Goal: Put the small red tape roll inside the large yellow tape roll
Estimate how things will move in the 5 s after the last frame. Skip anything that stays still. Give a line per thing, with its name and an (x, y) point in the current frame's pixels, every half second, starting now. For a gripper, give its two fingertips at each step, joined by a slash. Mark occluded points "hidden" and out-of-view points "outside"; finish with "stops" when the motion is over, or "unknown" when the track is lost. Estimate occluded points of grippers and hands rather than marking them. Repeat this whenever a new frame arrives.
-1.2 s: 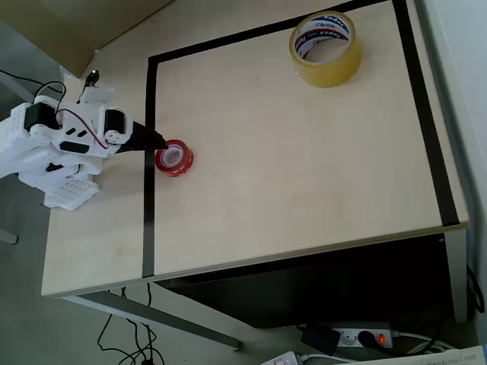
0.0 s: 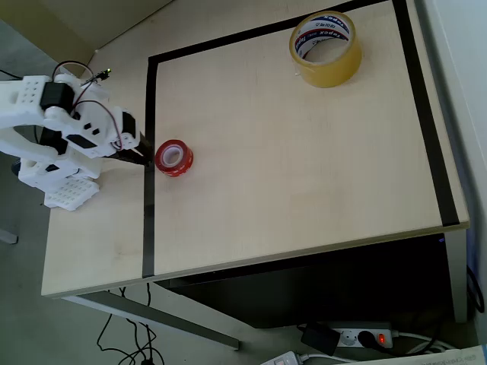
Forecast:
small red tape roll: (174, 158) (174, 158) (180, 151) (193, 144) (196, 147) (186, 139) (191, 102) (233, 45) (273, 18) (295, 20) (314, 35)
gripper: (150, 161)/(151, 161) (155, 156)/(171, 148) (157, 161)/(177, 150) (171, 165)/(199, 148) (183, 164)/(203, 152) (166, 167)/(172, 164) (181, 115)/(185, 110) (236, 70)/(240, 63) (280, 19)/(282, 11) (298, 39)/(300, 32) (301, 50)/(309, 31)

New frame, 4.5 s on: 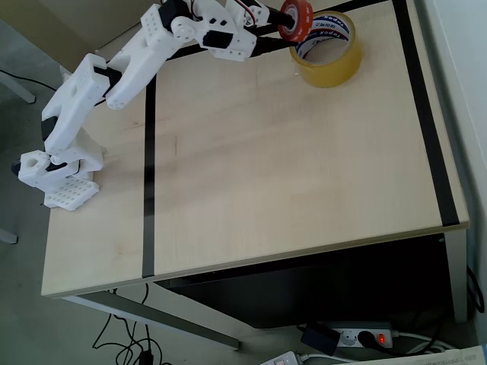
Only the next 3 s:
small red tape roll: (295, 20) (314, 35) (332, 51) stops
gripper: (298, 39)/(300, 32) (301, 50)/(309, 31) (285, 57)/(286, 54) (213, 67)/(213, 67) (177, 101)/(178, 100) (167, 137)/(167, 137) (163, 147)/(163, 147)

